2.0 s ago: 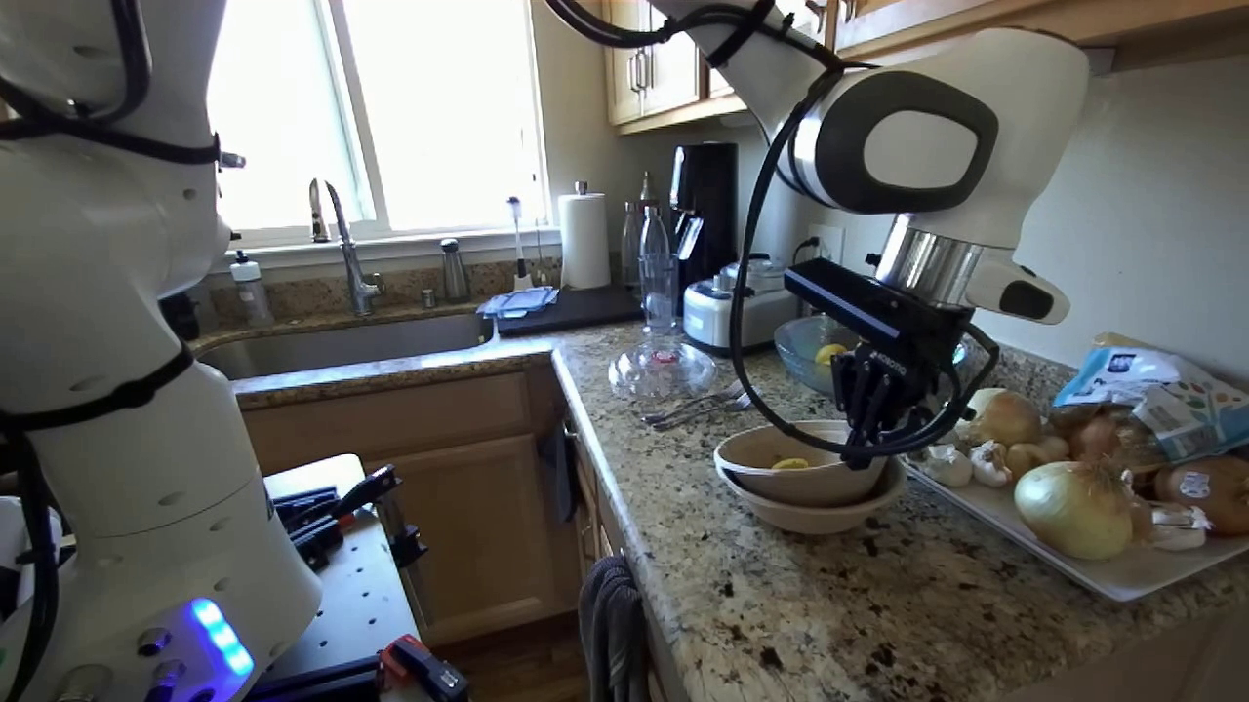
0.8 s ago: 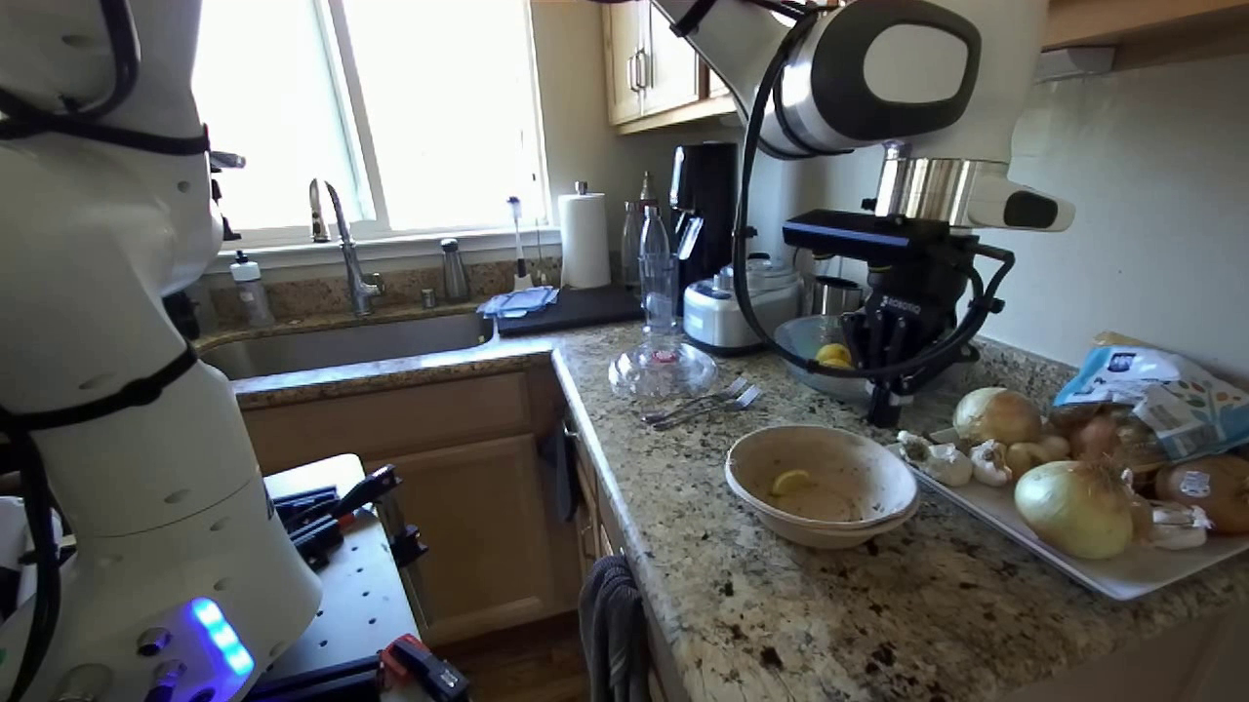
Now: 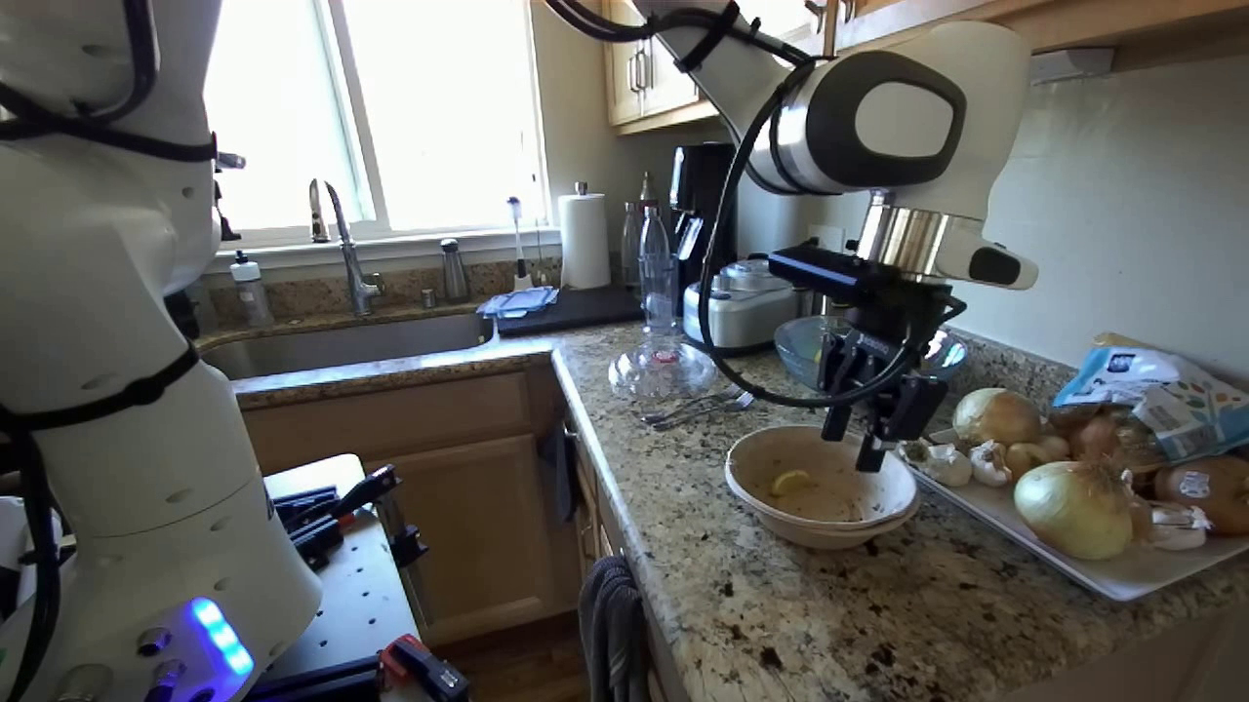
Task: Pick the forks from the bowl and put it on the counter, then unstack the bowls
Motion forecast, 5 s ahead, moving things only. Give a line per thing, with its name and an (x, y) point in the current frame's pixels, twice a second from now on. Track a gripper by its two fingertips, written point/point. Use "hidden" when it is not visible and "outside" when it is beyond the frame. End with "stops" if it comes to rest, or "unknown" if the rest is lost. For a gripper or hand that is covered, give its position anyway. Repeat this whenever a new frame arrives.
gripper: (868, 470)/(835, 443) (862, 485)/(824, 444) (863, 485)/(826, 438) (834, 502)/(826, 449) (802, 525)/(810, 478) (786, 528)/(797, 494) (781, 535)/(788, 514) (786, 523)/(788, 517) (786, 522)/(788, 517) (781, 537)/(789, 508) (782, 543)/(794, 494)

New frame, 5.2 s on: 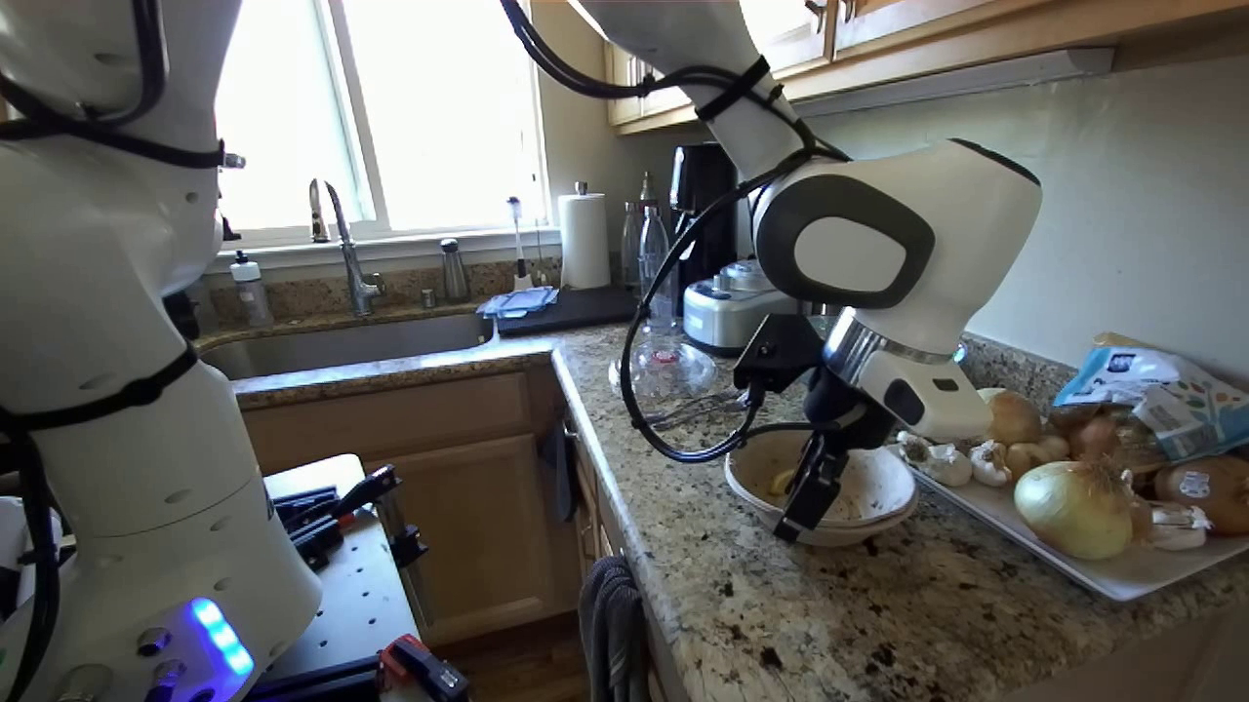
gripper: (785, 538)/(795, 499) (800, 516)/(802, 503) (804, 510)/(805, 506) (804, 510)/(805, 506) (803, 515)/(806, 500) (804, 524)/(809, 484) (805, 526)/(812, 474) (802, 530)/(809, 478) (800, 527)/(805, 490) (800, 517)/(801, 506) (803, 512)/(803, 508)

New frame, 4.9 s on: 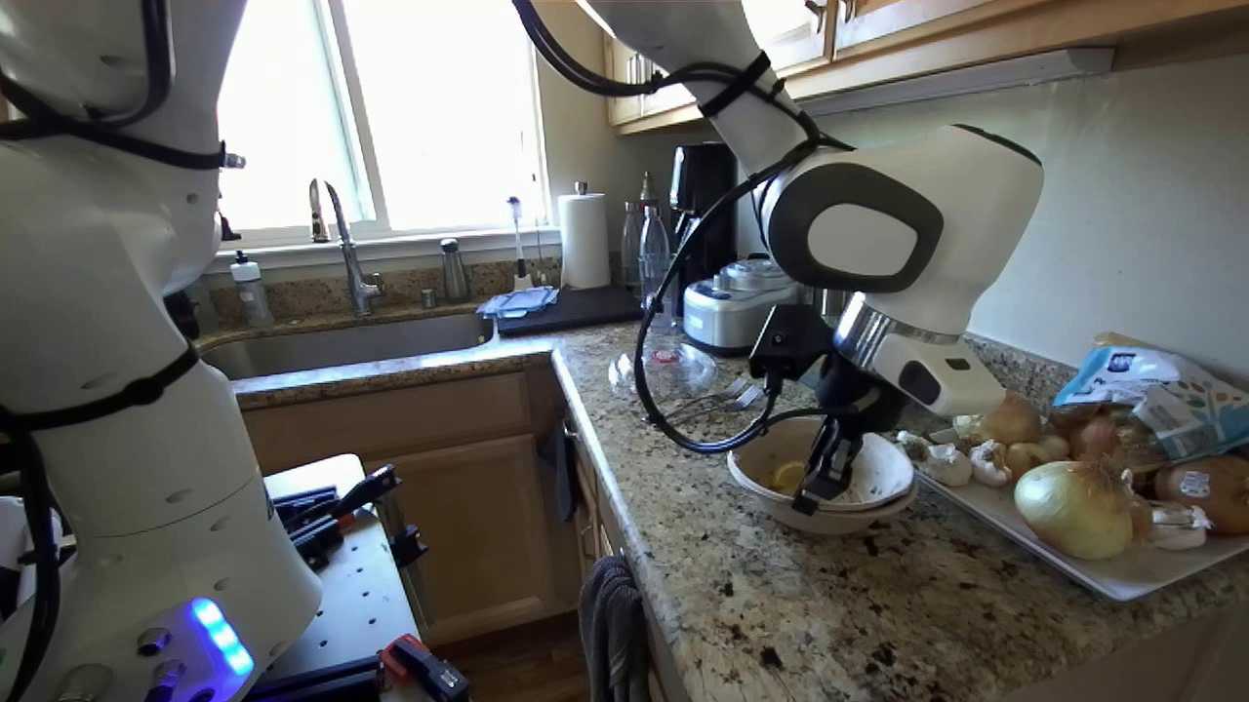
beige bowl with food scraps: (820, 468) (816, 470) (810, 470) (810, 468) (818, 473) (824, 482) (818, 483) (805, 476) (792, 468) (774, 448) (757, 411)
gripper: (803, 511)/(803, 508) (805, 513)/(805, 509) (808, 512)/(807, 508) (816, 497)/(815, 493) (822, 499)/(821, 496) (800, 534)/(800, 532) (796, 526)/(795, 524) (793, 503)/(792, 501) (801, 470)/(800, 468) (795, 431)/(793, 429) (787, 391)/(785, 389)

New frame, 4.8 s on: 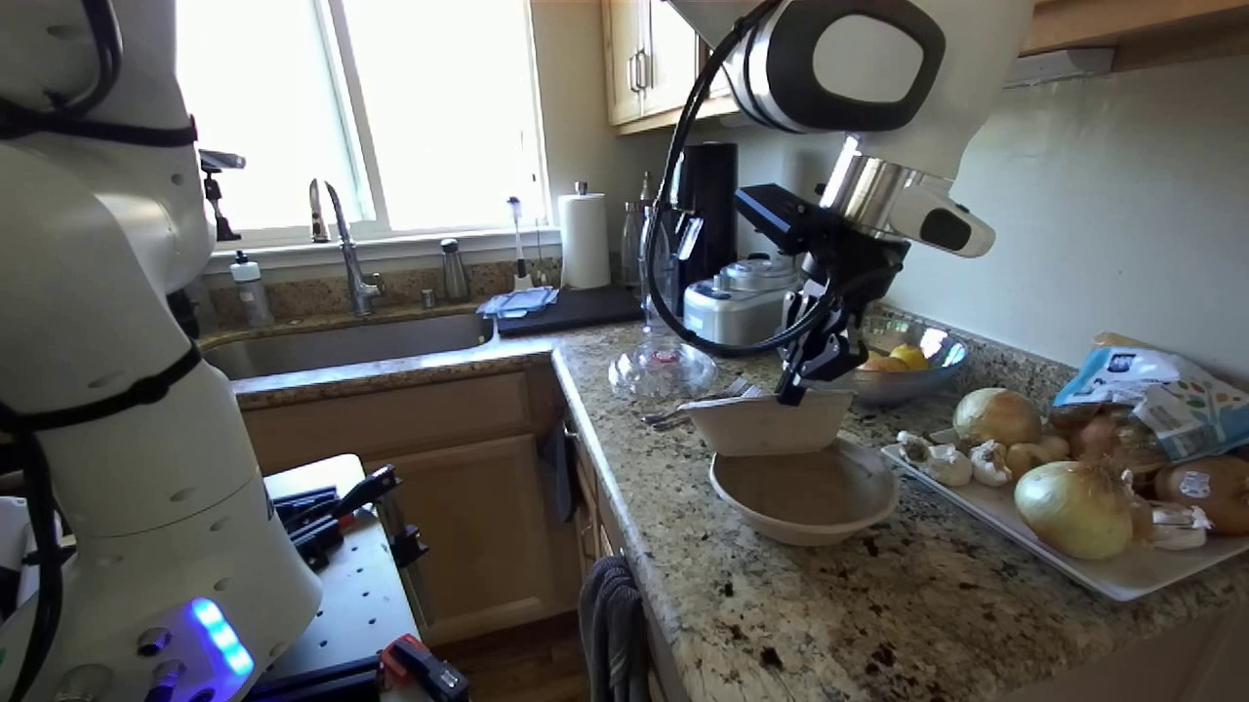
beige bowl with food scraps: (765, 425) (745, 389) (691, 372) (643, 393) (664, 401) (689, 408) (714, 415) stops
gripper: (789, 405)/(788, 402) (777, 371)/(776, 369) (727, 353)/(726, 351) (678, 379)/(677, 377) (685, 415)/(683, 413) (725, 423)/(723, 421) (758, 419)/(755, 415) (774, 431)/(752, 404) (808, 430)/(769, 386) (849, 467)/(805, 419) (886, 514)/(842, 460)

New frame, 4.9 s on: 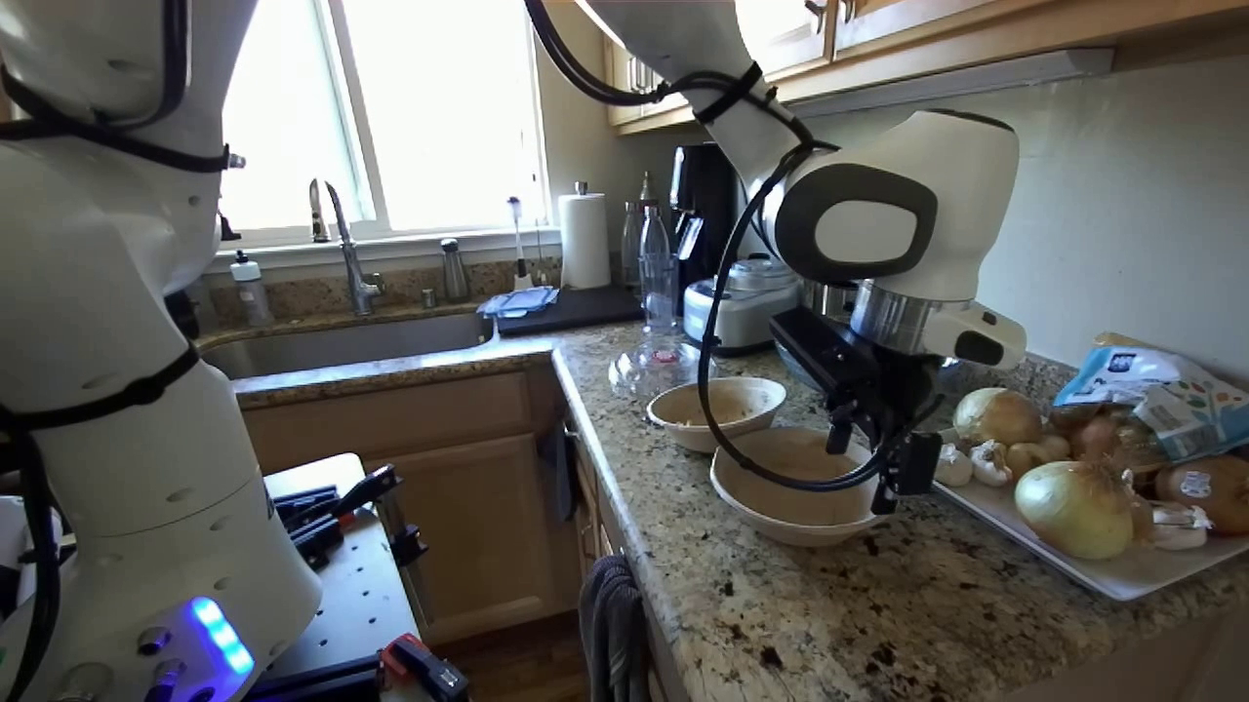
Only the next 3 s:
empty round beige bowl: (804, 487) (804, 487) (816, 491) (828, 494) stops
gripper: (881, 510)/(837, 457) (894, 530)/(861, 487) (878, 557)/(865, 536) (881, 546)/(879, 542) (897, 554)/(894, 549) (880, 553)/(867, 532) (873, 531)/(838, 484)

